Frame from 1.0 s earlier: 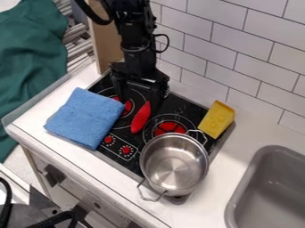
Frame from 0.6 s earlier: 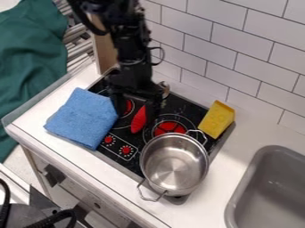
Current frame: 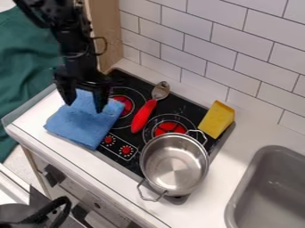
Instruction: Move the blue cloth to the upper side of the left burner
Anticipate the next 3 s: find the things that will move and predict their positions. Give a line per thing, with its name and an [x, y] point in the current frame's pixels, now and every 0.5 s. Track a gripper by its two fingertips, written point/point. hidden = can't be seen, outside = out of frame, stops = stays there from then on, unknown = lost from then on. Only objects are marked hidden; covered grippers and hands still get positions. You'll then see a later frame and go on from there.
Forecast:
blue cloth: [84, 118] [85, 118] [86, 117] [108, 98] [127, 83] [132, 83] [136, 83]
black robot gripper: [69, 105]/[99, 113] [71, 115]/[99, 125] [73, 117]/[102, 125] [97, 95]/[123, 104] [117, 81]/[143, 89] [121, 71]/[147, 81] [123, 65]/[150, 77]

